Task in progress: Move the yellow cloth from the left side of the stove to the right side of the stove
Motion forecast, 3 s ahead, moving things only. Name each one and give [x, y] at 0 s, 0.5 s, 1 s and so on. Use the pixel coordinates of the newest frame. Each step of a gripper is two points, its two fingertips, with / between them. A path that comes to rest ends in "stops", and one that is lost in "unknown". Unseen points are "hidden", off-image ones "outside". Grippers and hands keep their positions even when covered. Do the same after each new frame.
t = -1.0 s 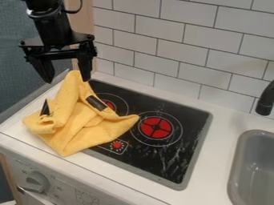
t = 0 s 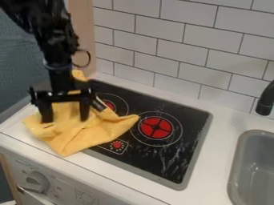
yellow cloth: [77, 118] [78, 114] [105, 107] [130, 121] [155, 135] [159, 137] [160, 136]
black robot gripper: [48, 123]/[84, 120] [50, 120]/[87, 118] [79, 110]/[113, 109] [102, 120]/[137, 123] [125, 129]/[161, 138] [128, 130]/[164, 136] [125, 98]/[163, 104]

